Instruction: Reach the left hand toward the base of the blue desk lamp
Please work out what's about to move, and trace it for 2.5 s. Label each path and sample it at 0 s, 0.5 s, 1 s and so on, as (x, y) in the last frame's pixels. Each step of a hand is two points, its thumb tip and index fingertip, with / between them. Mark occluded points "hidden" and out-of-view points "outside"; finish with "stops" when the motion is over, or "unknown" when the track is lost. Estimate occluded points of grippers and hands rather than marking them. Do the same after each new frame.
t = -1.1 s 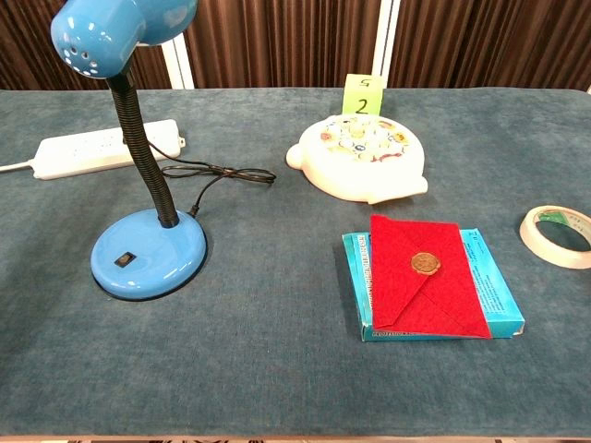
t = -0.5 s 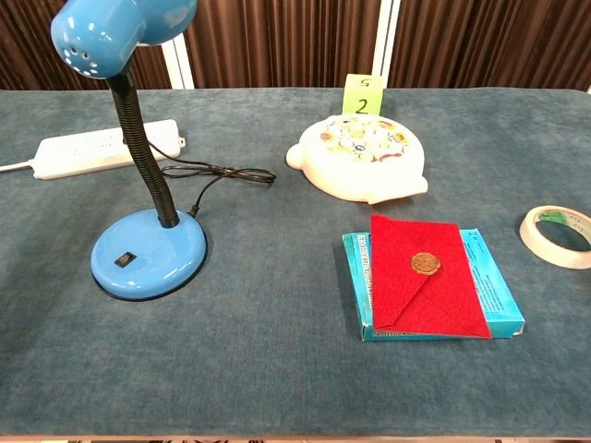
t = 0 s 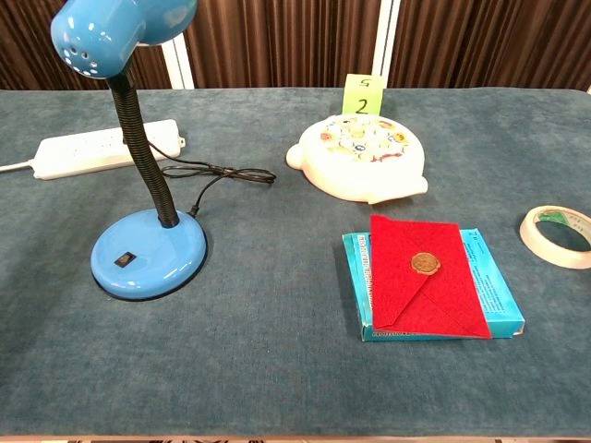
left robot hand: outside outside (34, 271)/(94, 237) (59, 285)/(116, 245) (65, 293)/(123, 252) (68, 296)/(129, 256)

